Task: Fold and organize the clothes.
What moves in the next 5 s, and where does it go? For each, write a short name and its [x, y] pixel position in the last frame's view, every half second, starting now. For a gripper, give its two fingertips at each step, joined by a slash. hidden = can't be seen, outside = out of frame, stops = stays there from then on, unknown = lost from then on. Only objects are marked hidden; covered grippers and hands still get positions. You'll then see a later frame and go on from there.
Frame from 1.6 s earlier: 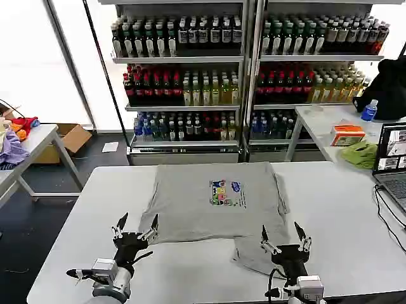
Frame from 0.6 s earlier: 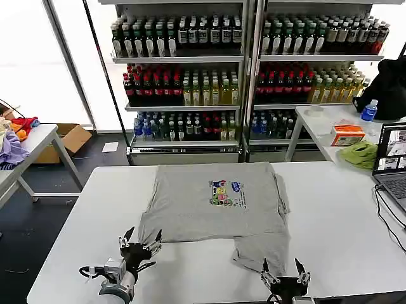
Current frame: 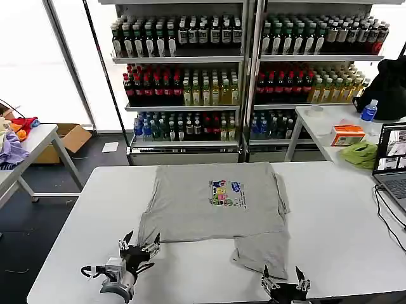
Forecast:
gray printed T-shirt: [219, 208] [219, 208] [218, 208] [217, 206] [216, 205] [215, 199] [215, 193] [215, 189] stops
robot's left gripper: [138, 231]/[160, 233] [150, 238]/[151, 238] [150, 241]/[150, 241] [150, 238]/[150, 238] [151, 219]/[151, 219] [150, 207]/[150, 207] [156, 193]/[156, 193] [148, 187]/[168, 187] [147, 185]/[166, 185] [145, 186]/[164, 186] [142, 193]/[162, 193]
robot's right gripper: [266, 264]/[291, 264] [274, 268]/[274, 268] [274, 269]/[274, 269] [273, 253]/[273, 253] [272, 224]/[272, 224] [269, 202]/[269, 202] [263, 181]/[263, 181] [247, 175]/[267, 174] [246, 175]/[266, 176] [258, 177]/[278, 179] [270, 194]/[292, 195]

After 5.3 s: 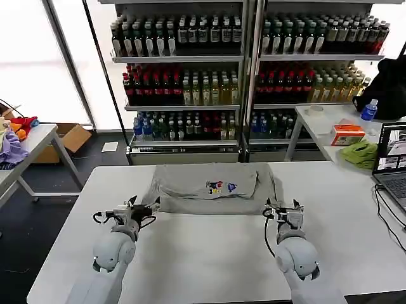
gray printed T-shirt: [215, 189] [215, 189] [215, 189] [216, 191] [213, 198] [213, 210] [214, 226] [213, 235] stops
robot's left gripper: [140, 195]/[160, 196] [153, 200]/[153, 200] [152, 205]/[152, 205] [153, 207]/[153, 207] [147, 213]/[147, 213] [135, 229]/[135, 229] [122, 245]/[148, 248] [121, 250]/[147, 252] [117, 224]/[144, 227] [132, 197]/[156, 202] [140, 186]/[160, 191]
robot's right gripper: [270, 200]/[292, 200] [278, 208]/[278, 208] [279, 215]/[279, 215] [276, 216]/[276, 216] [279, 220]/[279, 220] [289, 243]/[289, 243] [279, 261]/[306, 260] [285, 258]/[313, 258] [282, 210]/[309, 210] [261, 179]/[283, 174] [257, 167]/[277, 163]

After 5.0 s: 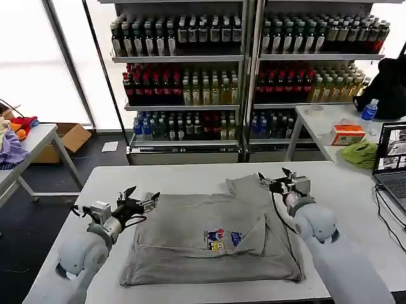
gray printed T-shirt: [213, 236] [213, 236] [213, 236] [213, 236] [213, 236] [213, 236] [213, 236] [212, 237] [212, 237] [211, 244] [212, 251]
robot's left gripper: [140, 186]/[160, 191] [141, 185]/[160, 188] [148, 187]/[165, 190] [143, 189]/[161, 191] [149, 194]/[150, 194] [152, 198]/[152, 198] [154, 193]/[154, 193] [149, 185]/[149, 185] [145, 191]/[145, 191] [144, 211]/[144, 211] [147, 230]/[147, 230]
robot's right gripper: [257, 167]/[277, 163] [252, 168]/[270, 165] [250, 170]/[268, 167] [246, 175]/[263, 172] [248, 181]/[259, 179] [256, 185]/[256, 185] [256, 184]/[256, 184] [259, 169]/[259, 169] [267, 178]/[267, 178] [281, 208]/[281, 208] [286, 228]/[286, 228]

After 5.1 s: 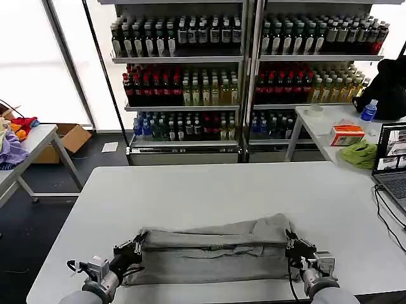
gray printed T-shirt: [213, 253] [213, 253] [213, 253] [213, 253] [213, 253] [213, 254] [183, 251] [113, 245] [103, 243] [121, 246] [129, 246]
robot's left gripper: [148, 233]/[148, 233] [139, 233]/[160, 238] [133, 228]/[155, 232] [136, 235]/[158, 236] [147, 244]/[148, 244] [148, 247]/[148, 247] [128, 244]/[128, 244] [37, 223]/[37, 223] [48, 209]/[48, 209] [105, 221]/[105, 221] [135, 224]/[135, 224]
robot's right gripper: [287, 231]/[287, 231] [273, 239]/[296, 236] [282, 227]/[306, 226] [283, 210]/[308, 209] [283, 203]/[309, 201] [284, 199]/[310, 198] [282, 195]/[308, 194] [278, 190]/[303, 190] [274, 190]/[298, 189] [278, 194]/[303, 193] [285, 199]/[312, 198]

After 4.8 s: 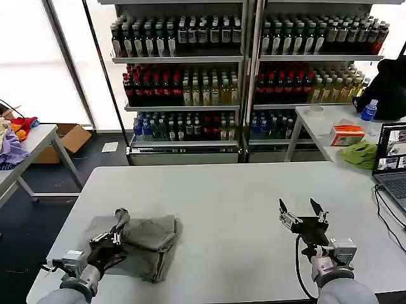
gray printed T-shirt: [128, 246] [130, 247] [133, 247] [133, 247] [133, 247] [133, 247] [134, 247] [136, 247] [134, 248] [91, 244] [69, 232]
robot's left gripper: [125, 222]/[125, 222] [145, 225]/[145, 225] [149, 227]/[171, 229] [171, 232]/[192, 233] [139, 218]/[160, 217] [104, 217]/[127, 217] [98, 227]/[121, 226] [111, 233]/[111, 233] [113, 234]/[113, 234] [73, 229]/[73, 229] [37, 205]/[37, 205]
robot's right gripper: [282, 197]/[309, 196] [286, 203]/[314, 202] [285, 207]/[313, 206] [282, 206]/[310, 205] [274, 205]/[301, 203] [268, 202]/[294, 200] [266, 202]/[292, 199] [268, 201]/[293, 198] [270, 199]/[296, 196] [268, 195]/[293, 192] [267, 193]/[292, 191]

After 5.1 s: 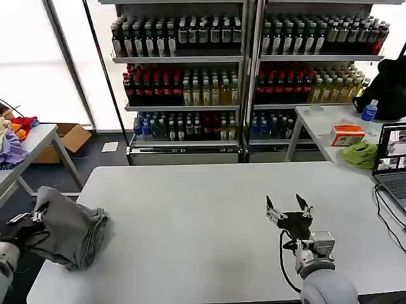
gray printed T-shirt: [67, 230] [109, 225] [145, 236] [161, 237] [164, 237] [164, 237] [164, 237] [168, 237] [186, 234] [208, 231] [221, 229]
robot's left gripper: [46, 202]/[46, 202] [131, 208]/[131, 208] [167, 217]/[188, 221] [181, 208]/[203, 209] [150, 200]/[171, 198] [125, 201]/[147, 198] [118, 205]/[140, 201] [117, 208]/[139, 204] [119, 210]/[141, 206] [121, 206]/[144, 202] [124, 204]/[146, 201]
robot's right gripper: [269, 194]/[294, 192] [273, 197]/[299, 196] [273, 204]/[299, 202] [260, 207]/[285, 205] [232, 212]/[253, 212] [197, 228]/[217, 228] [191, 245]/[200, 244] [201, 240]/[201, 240] [216, 234]/[216, 234] [244, 229]/[244, 229] [251, 225]/[272, 228]

